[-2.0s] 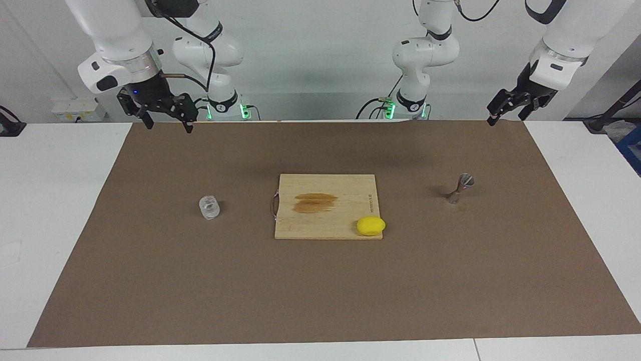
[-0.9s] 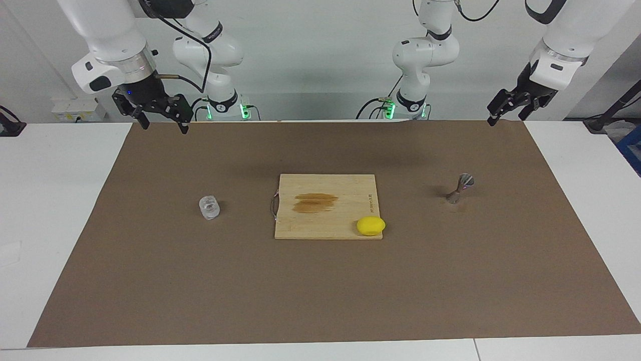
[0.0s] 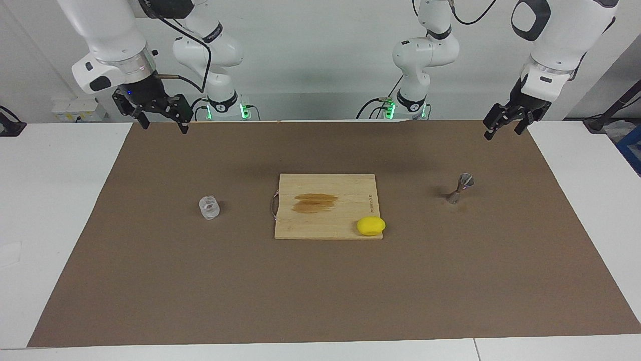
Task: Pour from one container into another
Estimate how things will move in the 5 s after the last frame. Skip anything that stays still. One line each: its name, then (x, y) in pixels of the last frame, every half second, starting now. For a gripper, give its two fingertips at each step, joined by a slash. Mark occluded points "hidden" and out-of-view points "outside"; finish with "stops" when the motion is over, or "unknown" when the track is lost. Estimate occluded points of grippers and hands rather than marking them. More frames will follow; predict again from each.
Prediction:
robot's left gripper: (490, 137)/(518, 132) (487, 141)/(514, 136) (482, 142)/(509, 138) (472, 138)/(500, 134) (474, 140)/(501, 136) (478, 160)/(504, 159) (488, 164)/(516, 175) (495, 164)/(519, 185) (502, 164)/(526, 186) (492, 172)/(512, 195) (483, 170)/(499, 195)

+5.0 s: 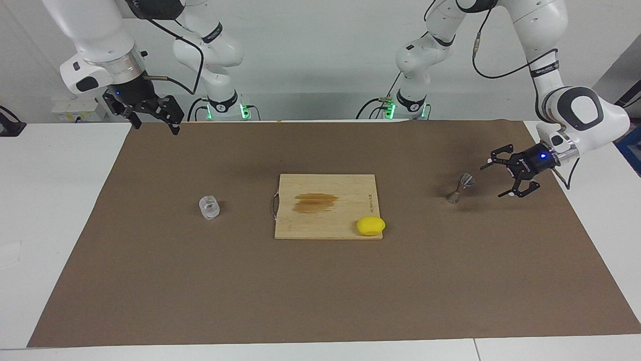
robot's left gripper: (483, 170)/(499, 195) (480, 169)/(496, 194) (478, 168)/(492, 191) (470, 170)/(483, 193) (464, 173)/(477, 196) (459, 168)/(471, 191) stops

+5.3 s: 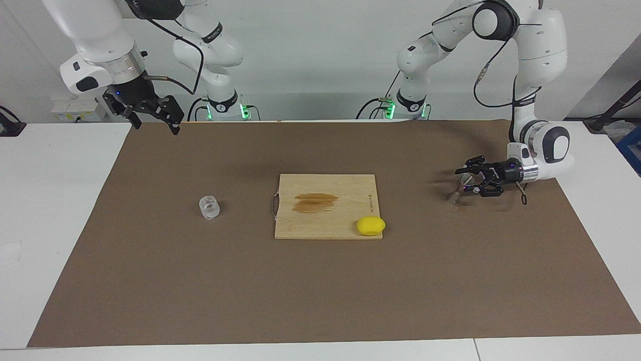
metal jigger: (460, 189) (460, 189) (460, 189) (459, 189) (455, 190) (441, 190) (413, 188) (376, 187) (342, 188) (324, 191) (314, 195)
robot's left gripper: (458, 173)/(466, 189) (458, 175)/(465, 188) (458, 176)/(465, 188) (458, 176)/(465, 188) (456, 177)/(462, 189) (443, 177)/(447, 191) (416, 173)/(418, 187) (370, 178)/(372, 194) (340, 176)/(342, 192) (311, 179)/(314, 194) (308, 182)/(312, 196)
robot's right gripper: (140, 126)/(176, 132) (140, 126)/(176, 132) (140, 126)/(176, 132) (140, 126)/(175, 132) (140, 126)/(175, 132) (141, 127)/(174, 134) (141, 127)/(173, 135) (143, 126)/(172, 137) (146, 139)/(162, 157) (152, 165)/(157, 187) (168, 186)/(170, 209)

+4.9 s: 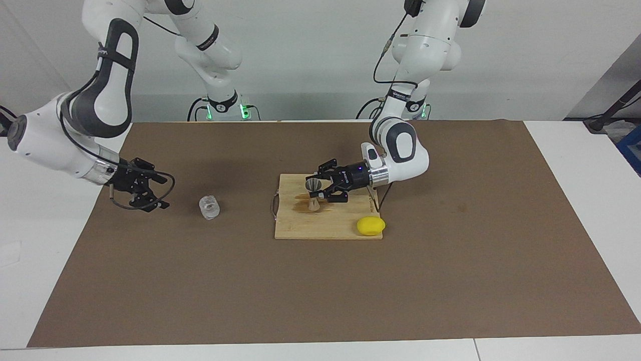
small clear glass: (209, 208) (209, 208) (209, 208) (209, 208) (209, 208) (209, 208) (209, 208) (208, 207) (211, 204) (228, 200) (261, 198)
robot's left gripper: (307, 182)/(311, 195) (309, 184)/(313, 197) (309, 185)/(313, 197) (309, 186)/(314, 198) (309, 187)/(314, 199) (309, 184)/(316, 201) (313, 182)/(322, 205) (320, 186)/(331, 209) (332, 181)/(342, 203) (353, 177)/(363, 198) (394, 157)/(404, 177)
robot's right gripper: (165, 183)/(167, 206) (181, 194)/(185, 216) (192, 201)/(199, 222) (198, 203)/(206, 224) (200, 204)/(210, 223) (204, 203)/(217, 220) (205, 201)/(220, 217) (209, 204)/(218, 212) (211, 203)/(217, 214) (231, 197)/(234, 211) (263, 197)/(264, 212)

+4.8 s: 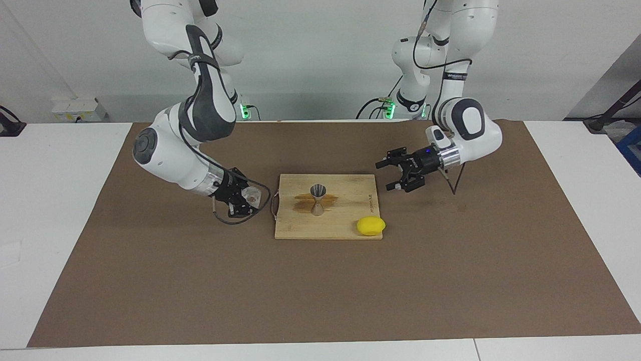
small clear glass: (251, 198) (277, 197) (296, 193) (305, 192) stops
robot's left gripper: (378, 168)/(388, 188) (423, 139)/(432, 159) (468, 122)/(476, 143) (491, 117)/(501, 140) (508, 123)/(523, 146) (512, 126)/(530, 149) (508, 127)/(531, 149) (492, 129)/(520, 147) (485, 126)/(515, 138) (490, 124)/(520, 130) (491, 130)/(521, 129)
robot's right gripper: (254, 196)/(255, 211) (278, 198)/(277, 213) (300, 194)/(299, 208) (303, 194)/(303, 208) (302, 194)/(303, 208) (303, 195)/(305, 208) stops

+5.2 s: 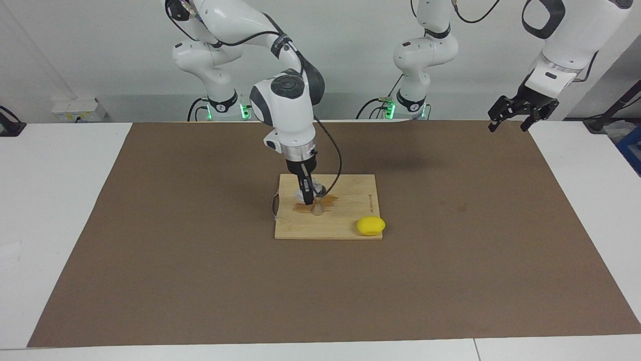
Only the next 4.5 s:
small clear glass: (309, 193) (297, 194) (262, 200) (221, 206) (200, 207) stops
robot's left gripper: (494, 129)/(523, 128) (496, 129)/(526, 127) (499, 130)/(528, 128) (496, 144)/(526, 143) (492, 146)/(522, 145) (491, 145)/(521, 144) (491, 145)/(521, 144) stops
robot's right gripper: (306, 191)/(309, 203) (299, 192)/(299, 206) (268, 203)/(265, 217) (228, 205)/(224, 219) (208, 205)/(205, 218) (206, 204)/(202, 221) (192, 193)/(187, 215) (183, 168)/(192, 185) (190, 168)/(217, 176) (173, 144)/(205, 152)

